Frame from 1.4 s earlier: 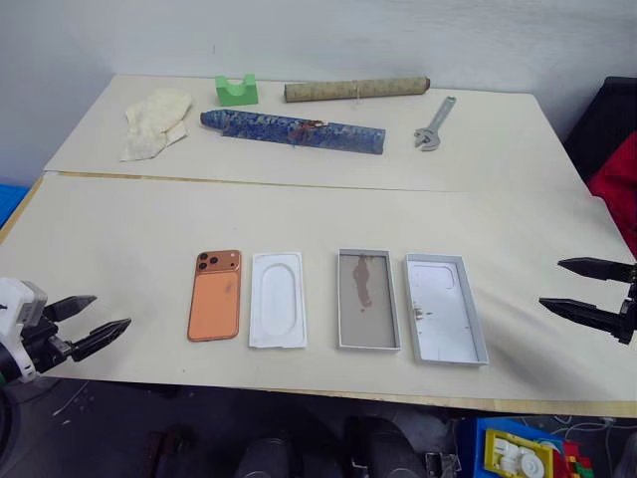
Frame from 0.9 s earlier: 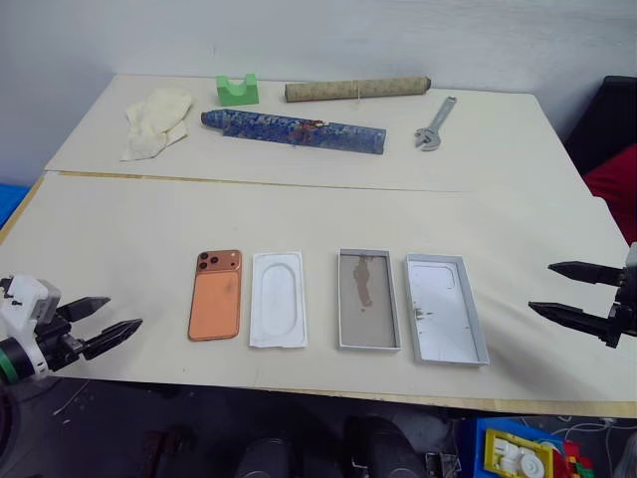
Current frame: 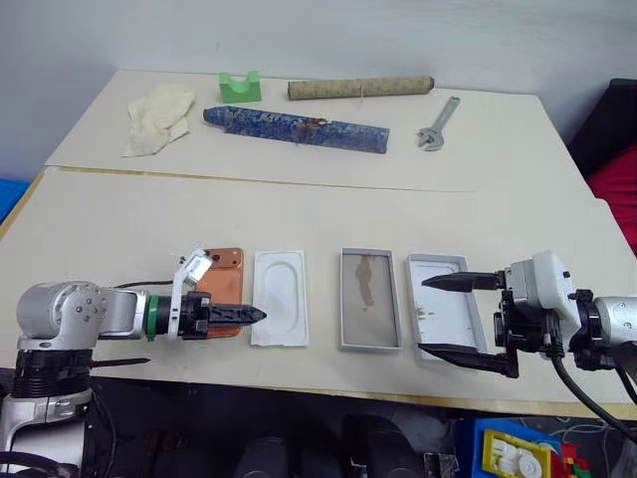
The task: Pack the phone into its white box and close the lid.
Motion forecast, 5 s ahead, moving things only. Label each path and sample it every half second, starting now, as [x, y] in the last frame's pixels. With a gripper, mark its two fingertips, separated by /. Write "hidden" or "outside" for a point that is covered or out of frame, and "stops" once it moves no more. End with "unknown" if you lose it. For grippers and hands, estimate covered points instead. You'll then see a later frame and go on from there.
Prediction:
orange phone: [218, 293] [218, 293] [218, 293] [218, 293] [224, 289] [230, 287] [231, 287] [225, 288] [221, 289] [230, 287] [237, 288]
white insert tray: [280, 298] [279, 298] [278, 298] [284, 298] [330, 288] [366, 286] [374, 298] [371, 299] [366, 297] [376, 302] [380, 305]
white box lid with phone picture: [446, 309] [445, 309] [444, 309] [445, 311] [450, 314] [456, 318] [457, 319] [455, 315] [450, 312] [459, 319] [465, 323]
left gripper: [261, 316]/[267, 316] [257, 313]/[262, 312] [253, 310]/[257, 309] [256, 308]/[260, 307] [301, 297]/[305, 296] [338, 293]/[341, 292] [348, 292]/[355, 292] [312, 295]/[315, 332] [279, 289]/[285, 329] [212, 286]/[220, 292] [216, 289]/[224, 287]
right gripper: [421, 283]/[417, 346] [399, 305]/[397, 348] [376, 326]/[377, 350] [357, 343]/[357, 350] [361, 340]/[360, 357] [409, 321]/[403, 351] [386, 304]/[380, 336] [362, 309]/[361, 317] [344, 300]/[344, 303] [288, 302]/[288, 306] [280, 298]/[281, 302]

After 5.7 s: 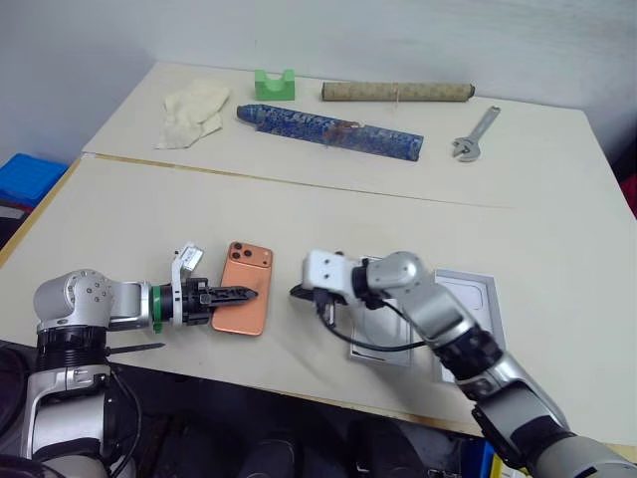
orange phone: [244, 289] [308, 288] [379, 292] [376, 292] [372, 292] [368, 294] [371, 295] [372, 295] [370, 295] [369, 295] [364, 294]
white insert tray: [382, 309] [378, 302] [374, 296] [371, 296] [369, 295] hidden hidden hidden hidden hidden hidden
white box base with brown interior: [382, 311] [378, 304] [374, 298] [371, 297] [369, 296] [367, 296] [370, 297] [371, 297] [370, 297] [368, 297] [364, 296]
white box lid with phone picture: [470, 327] [462, 319] [456, 309] [452, 307] [448, 305] [445, 304] [448, 305] [449, 305] [447, 304] [445, 304] [423, 287]
left gripper: [251, 296]/[258, 294] [311, 300]/[318, 299] [382, 304]/[389, 304] [378, 310]/[384, 312] [368, 315]/[374, 318] [308, 281]/[310, 326] [309, 261]/[307, 315] [312, 259]/[311, 313] [314, 257]/[314, 310] stops
right gripper: [290, 291]/[291, 294] [369, 276]/[357, 297] [457, 273]/[430, 317] [447, 273]/[422, 316] [434, 271]/[411, 315] [442, 278]/[410, 309] [430, 292]/[394, 312] [435, 298]/[400, 314] [427, 302]/[402, 313] [420, 307]/[405, 312] [406, 295]/[396, 299]

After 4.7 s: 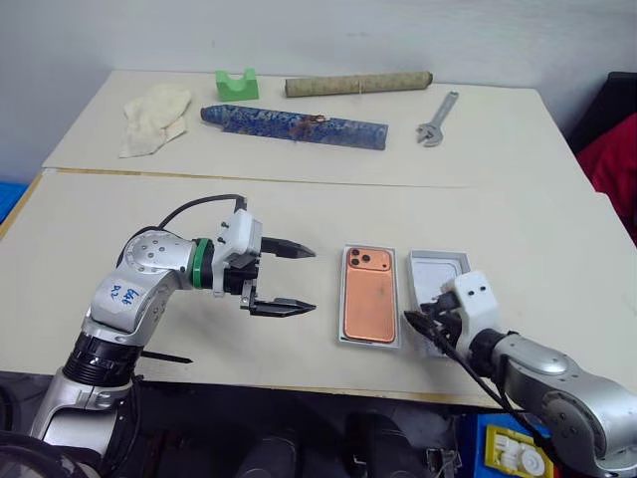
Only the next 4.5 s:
orange phone: [370, 295] [359, 294] [357, 293] [360, 294] [364, 296] hidden hidden hidden hidden hidden
white box lid with phone picture: [447, 304] [407, 276] [290, 256] [307, 271] [326, 284] [364, 289] [377, 295] stops
left gripper: [317, 255]/[317, 307] [309, 259]/[310, 309] [252, 254]/[264, 299] [278, 256]/[283, 278] [306, 259]/[305, 263] [344, 260]/[343, 263] [317, 285]/[316, 288] [329, 277]/[327, 280] [340, 269]/[338, 272] [341, 262]/[339, 265]
right gripper: [414, 310]/[404, 313] [400, 285]/[390, 290] [291, 262]/[286, 264] [306, 270]/[301, 270] [327, 277]/[323, 275] [407, 258]/[403, 254] [386, 356]/[384, 361] [385, 333]/[383, 338] [385, 310]/[383, 315] [387, 298]/[385, 302]

